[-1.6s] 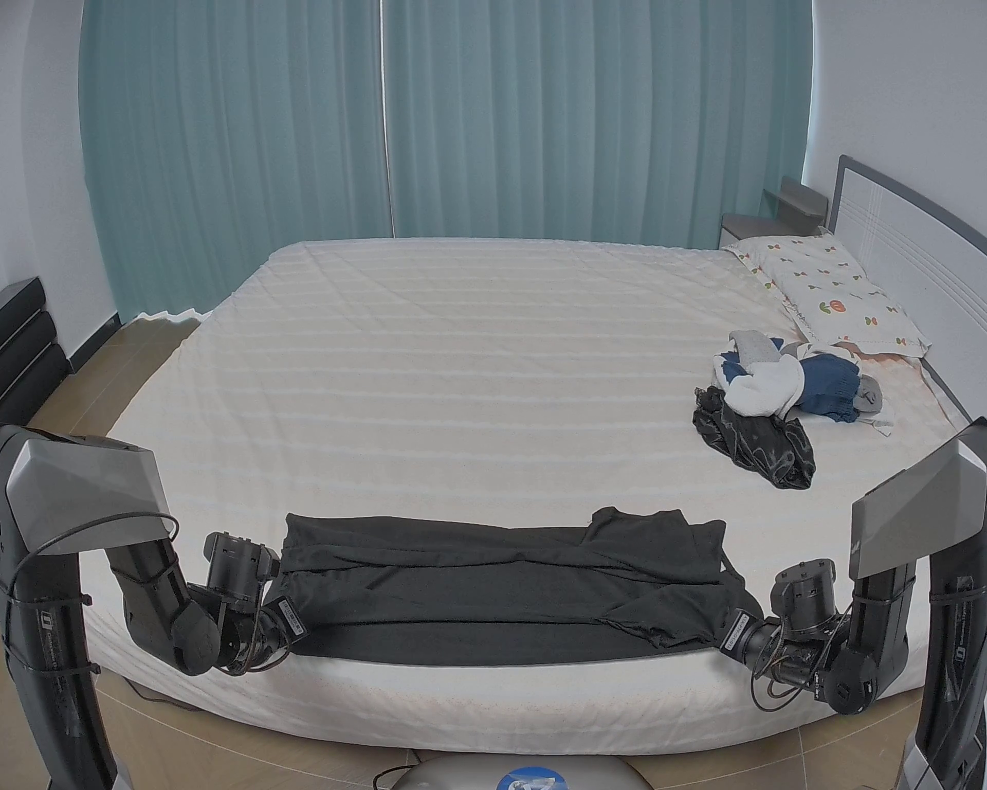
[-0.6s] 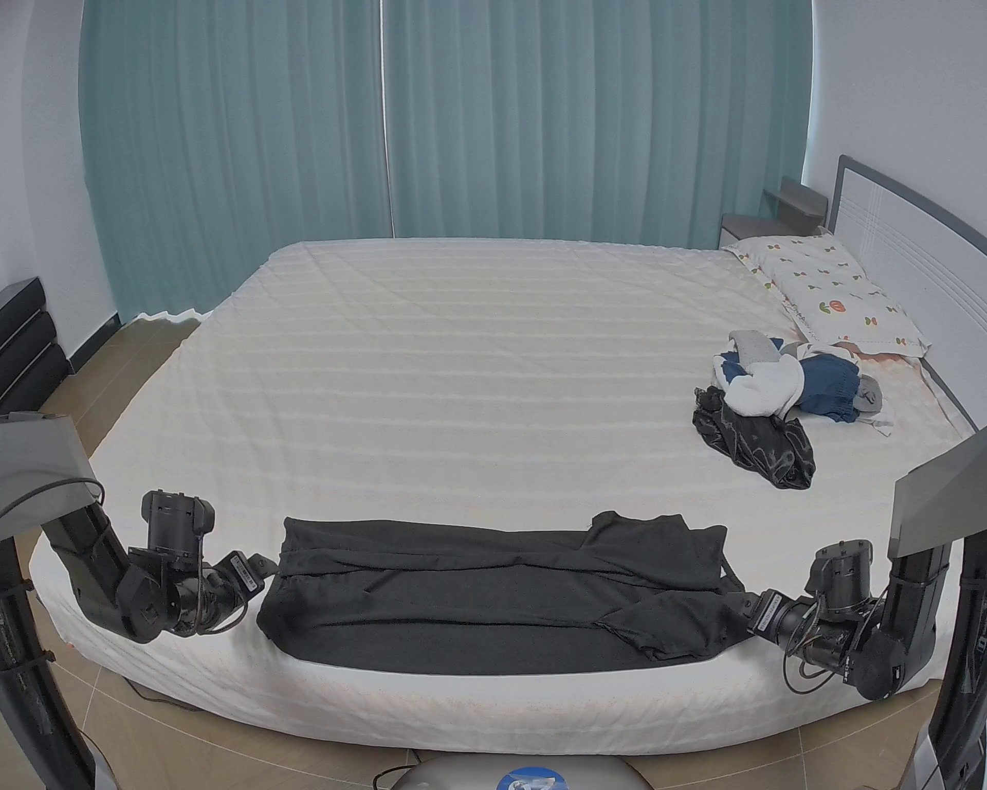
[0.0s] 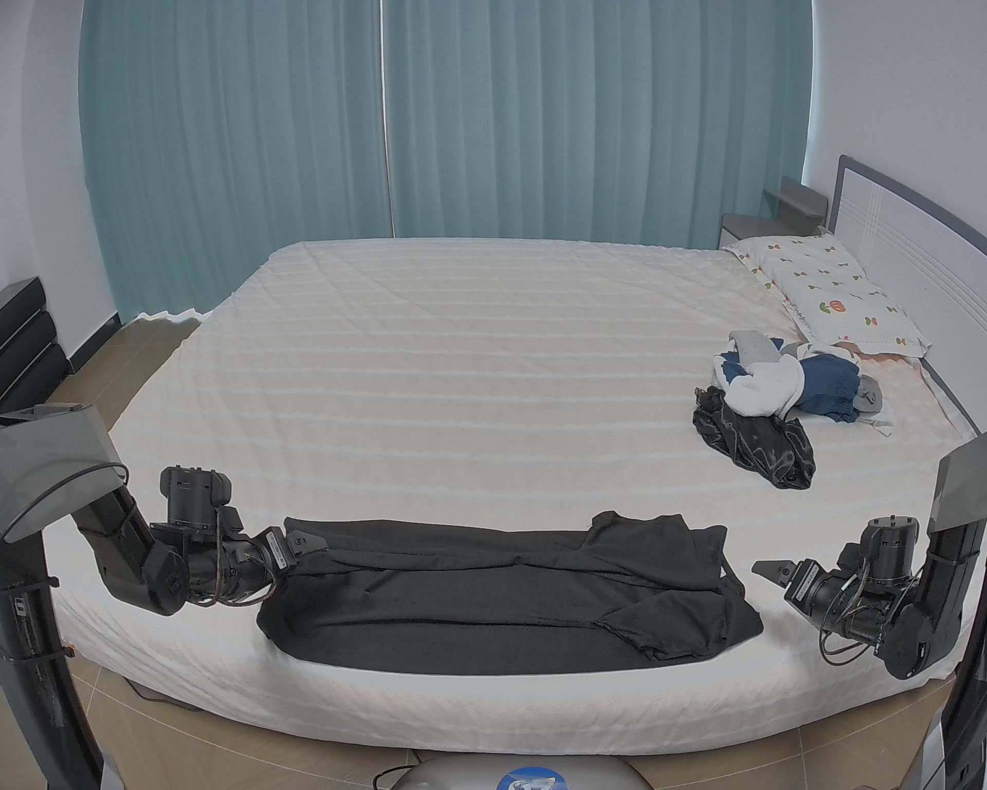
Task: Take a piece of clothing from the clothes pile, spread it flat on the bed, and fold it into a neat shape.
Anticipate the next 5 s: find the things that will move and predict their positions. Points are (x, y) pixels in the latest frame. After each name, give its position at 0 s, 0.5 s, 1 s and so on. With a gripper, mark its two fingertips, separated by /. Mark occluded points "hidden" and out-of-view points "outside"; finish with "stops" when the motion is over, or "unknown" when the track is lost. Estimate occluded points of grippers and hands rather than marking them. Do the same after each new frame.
robot's left gripper: (275, 574)/(324, 544) (288, 580)/(338, 553) (291, 579)/(320, 566) (286, 577)/(289, 575) (287, 567)/(290, 566) (269, 575)/(314, 539) (269, 559)/(306, 513) (265, 557)/(301, 510) (265, 554)/(300, 508) (265, 550)/(303, 504) (273, 565)/(316, 523)
robot's right gripper: (757, 562)/(794, 595) (755, 565)/(791, 598) (753, 567)/(789, 599) (753, 564)/(788, 596) (733, 560)/(773, 585) (677, 552)/(720, 586) (624, 529)/(666, 577) (611, 535)/(655, 581) (638, 557)/(642, 561) (644, 559)/(647, 561) (652, 564)/(655, 567)

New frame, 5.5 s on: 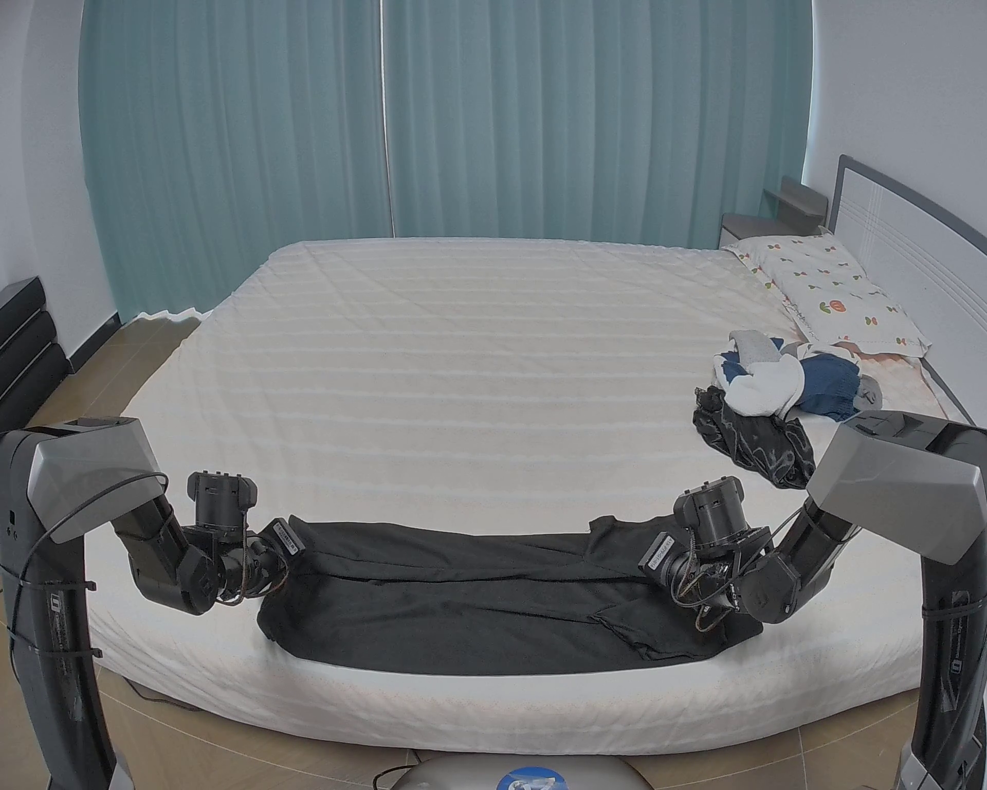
robot's left gripper: (294, 551)/(297, 549) (271, 547)/(274, 545) (262, 557)/(265, 555) (254, 574)/(263, 570) (237, 568)/(291, 538) (261, 529)/(310, 493) (261, 546)/(304, 509) (279, 539)/(320, 501) (285, 539)/(323, 508) (300, 526)/(302, 524) (298, 517)/(301, 515)
robot's right gripper: (652, 565)/(654, 568) (654, 565)/(656, 567) (655, 568)/(658, 570) (657, 571)/(660, 573) (641, 535)/(693, 574) (695, 501)/(740, 539) (702, 510)/(741, 546) (700, 509)/(738, 545) (700, 509)/(738, 544) (696, 497)/(732, 532) (686, 501)/(723, 533)

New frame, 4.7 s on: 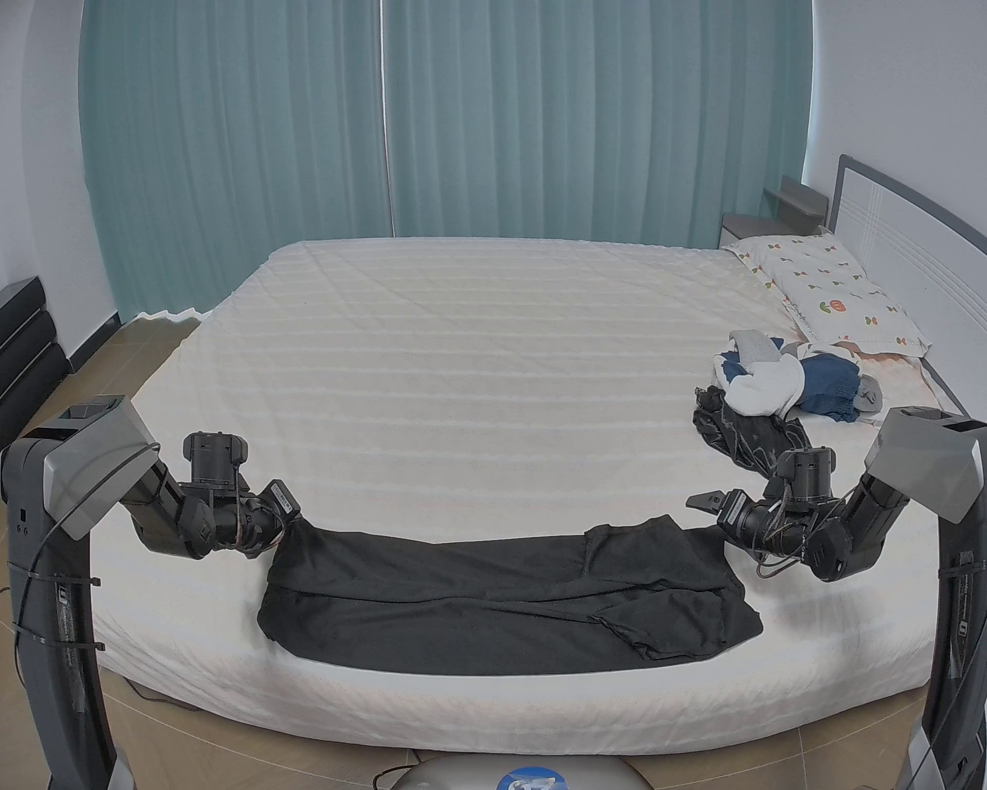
robot's left gripper: (299, 517)/(301, 515) (298, 518)/(300, 515) (296, 514)/(298, 511) (289, 506)/(291, 503) (286, 503)/(288, 501) (286, 504)/(288, 502) (270, 523)/(303, 479) (270, 550)/(312, 516) (312, 547)/(358, 514) (323, 564)/(370, 533) (308, 586)/(359, 555)
robot's right gripper: (691, 497)/(727, 531) (690, 507)/(718, 531) (711, 514)/(713, 516) (726, 504)/(727, 506) stops

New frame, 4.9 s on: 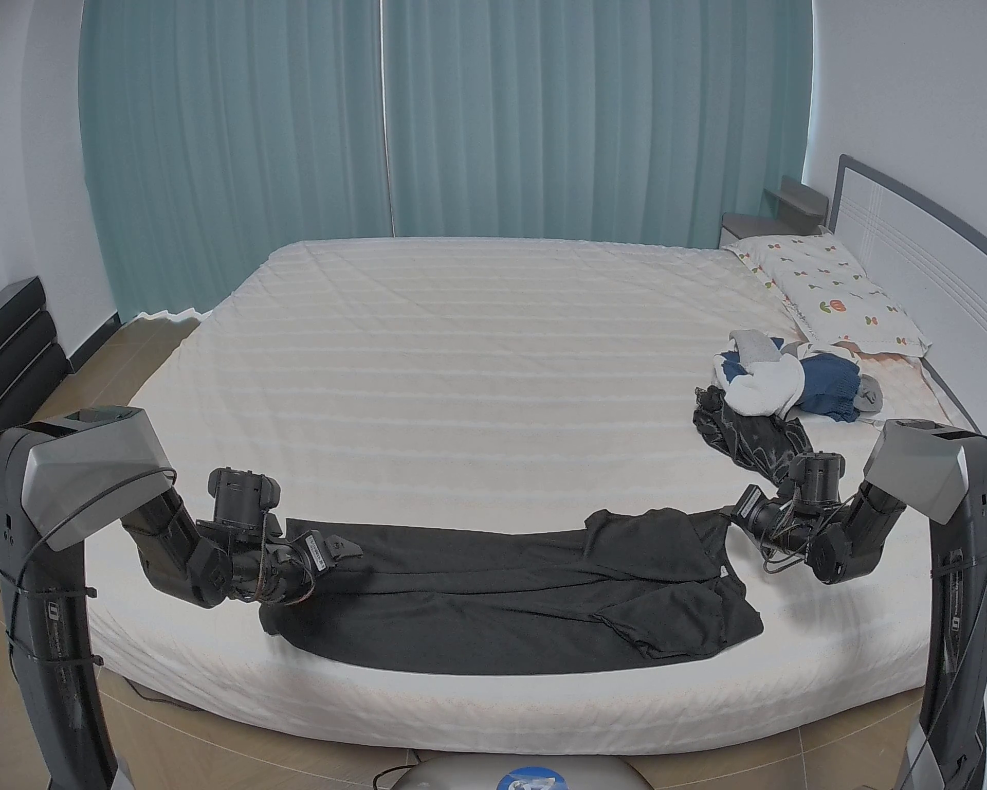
robot's left gripper: (311, 583)/(361, 552) (308, 542)/(353, 501) (325, 553)/(373, 517) (303, 581)/(354, 546) (279, 550)/(328, 512) (270, 537)/(313, 494) (269, 567)/(318, 538) (279, 571)/(329, 551) (304, 568)/(310, 566) (292, 560)/(296, 558) (288, 555)/(292, 553)
robot's right gripper: (727, 505)/(729, 507) (729, 505)/(731, 507) (729, 505)/(730, 507) (730, 504)/(731, 506) (733, 505)/(734, 507) (726, 483)/(757, 520) (736, 483)/(766, 521) stops

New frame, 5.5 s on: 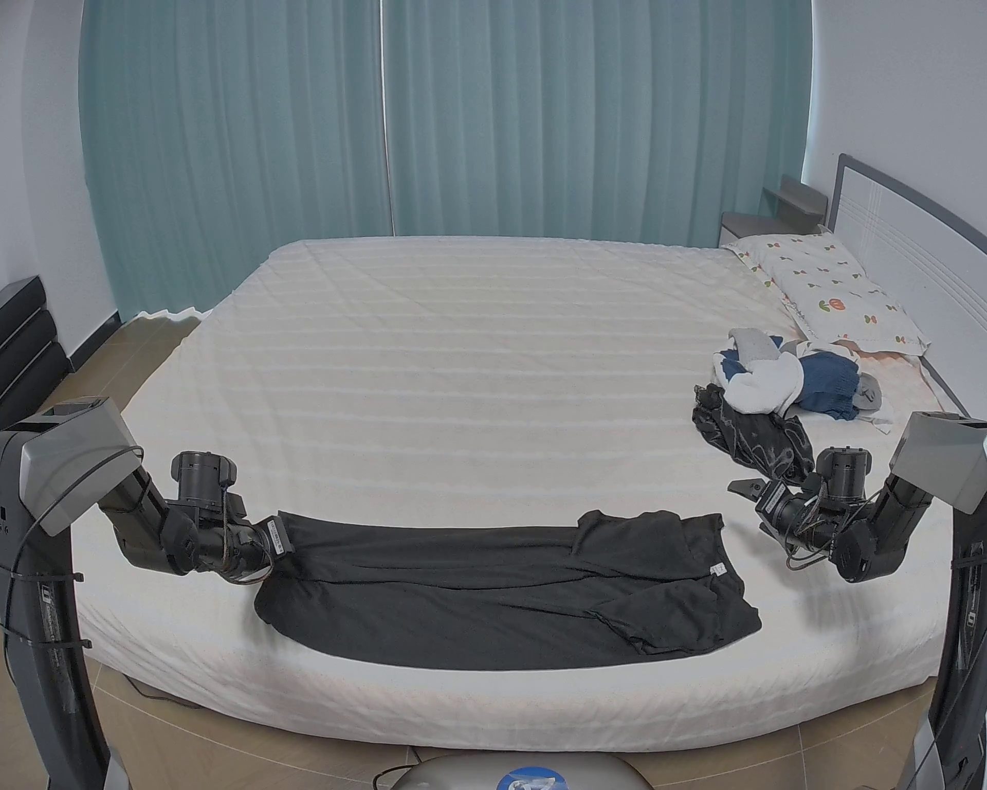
black shirt: (510, 591) (510, 568) (492, 568) (470, 568) (438, 569) (399, 569) (392, 567) (393, 564) (393, 562) (455, 561) (524, 562)
robot's left gripper: (288, 552)/(292, 549) (301, 527)/(305, 524) (315, 521)/(320, 518) (334, 519)/(340, 515) (383, 505)/(389, 501) (430, 494)/(436, 490) (426, 528)/(466, 503) (388, 533)/(447, 489) (338, 561)/(387, 510) (320, 563)/(359, 506) (313, 563)/(350, 505)
robot's right gripper: (734, 482)/(763, 520) (733, 481)/(763, 519) (735, 481)/(764, 520) (736, 475)/(764, 516) (735, 478)/(763, 519) (732, 477)/(761, 518) (729, 481)/(758, 521) (725, 485)/(754, 525) (719, 489)/(749, 528) (701, 488)/(734, 526) (627, 510)/(683, 531)

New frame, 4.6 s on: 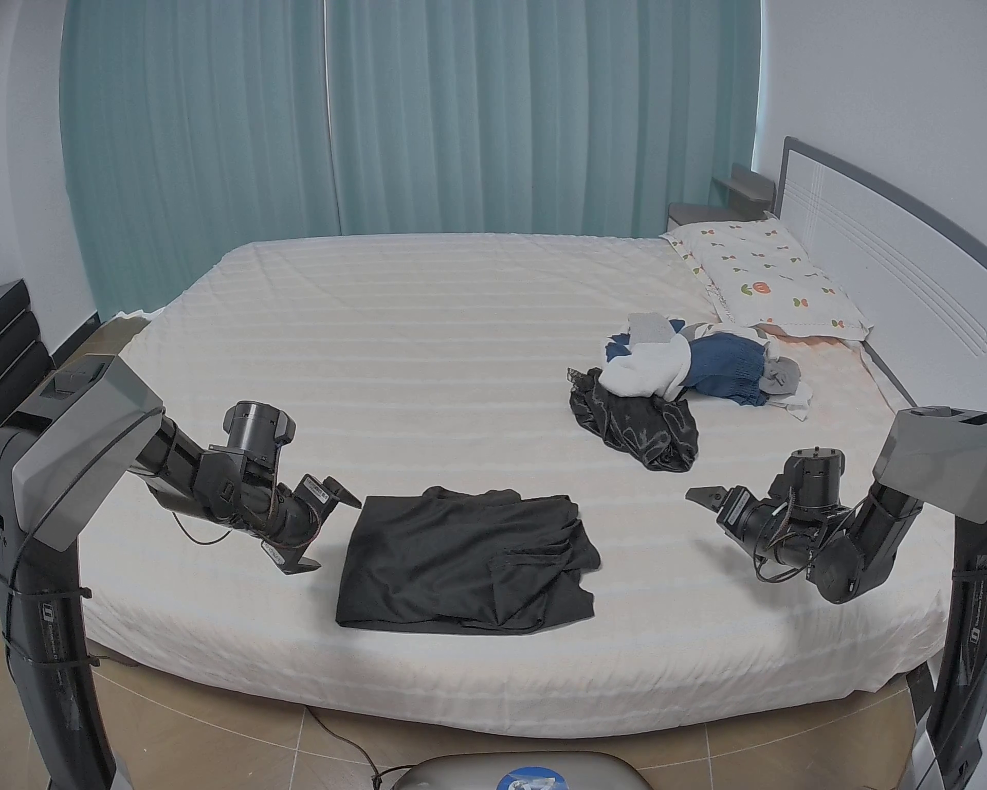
black shirt: (467, 562) (538, 562) (564, 567) (564, 569) (564, 569) (564, 574) (566, 591) stops
robot's right gripper: (690, 489)/(728, 525) (616, 520)/(677, 534) (586, 548)/(654, 535) (627, 577)/(692, 560) (671, 587)/(733, 576) (679, 529)/(731, 539) (639, 504)/(681, 528) (657, 511)/(663, 516) (674, 505)/(676, 507) (665, 487)/(696, 517) (666, 553)/(703, 573)

